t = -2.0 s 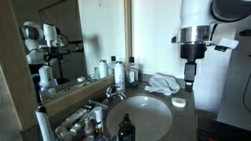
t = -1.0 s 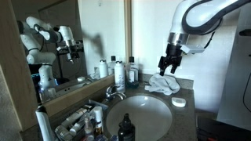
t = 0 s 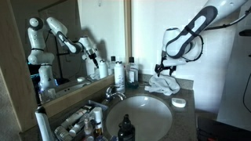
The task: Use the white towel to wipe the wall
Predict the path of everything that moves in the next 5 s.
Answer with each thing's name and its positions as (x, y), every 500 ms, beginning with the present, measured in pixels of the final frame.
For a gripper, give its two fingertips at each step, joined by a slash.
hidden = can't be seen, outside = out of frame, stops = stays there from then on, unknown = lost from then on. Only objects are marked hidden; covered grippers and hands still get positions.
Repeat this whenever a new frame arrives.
white towel: (163, 84) (163, 85) (163, 85) (164, 85) (164, 81) (162, 70) (173, 60) (179, 44) (184, 41) (183, 41) (169, 48)
gripper: (169, 75)/(159, 76) (170, 79)/(160, 81) (166, 83)/(162, 84) (166, 83)/(165, 83) (168, 74)/(167, 74) (167, 56)/(166, 56) (172, 39)/(171, 39) (183, 19)/(182, 19) (192, 17)/(191, 17) (185, 14)/(184, 14) (173, 26)/(172, 26)

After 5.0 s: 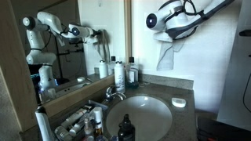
white towel: (169, 48) (173, 46) (177, 43) (178, 44) (174, 52) (170, 59) (176, 60) (182, 50) (177, 46) (173, 50) (172, 55)
gripper: (173, 26)/(172, 26) (180, 33)/(179, 33) (187, 24)/(186, 24) (183, 19)/(182, 18) (174, 25)/(173, 25) (174, 40)/(173, 40) (182, 40)/(181, 40) (188, 27)/(187, 27) (180, 24)/(179, 24) (175, 30)/(174, 30) (176, 32)/(175, 32)

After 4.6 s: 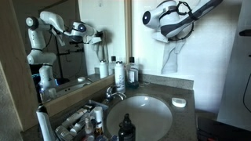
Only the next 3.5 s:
white towel: (172, 51) (172, 56) (172, 62) (170, 70) (168, 77) (168, 82) (168, 84) (168, 86)
gripper: (175, 30)/(174, 30) (175, 34)/(174, 33) (173, 42)/(172, 41) (167, 57)/(166, 57) (172, 65)/(171, 65) (169, 68)/(163, 67) (154, 63)/(142, 60) (141, 57)/(126, 55)

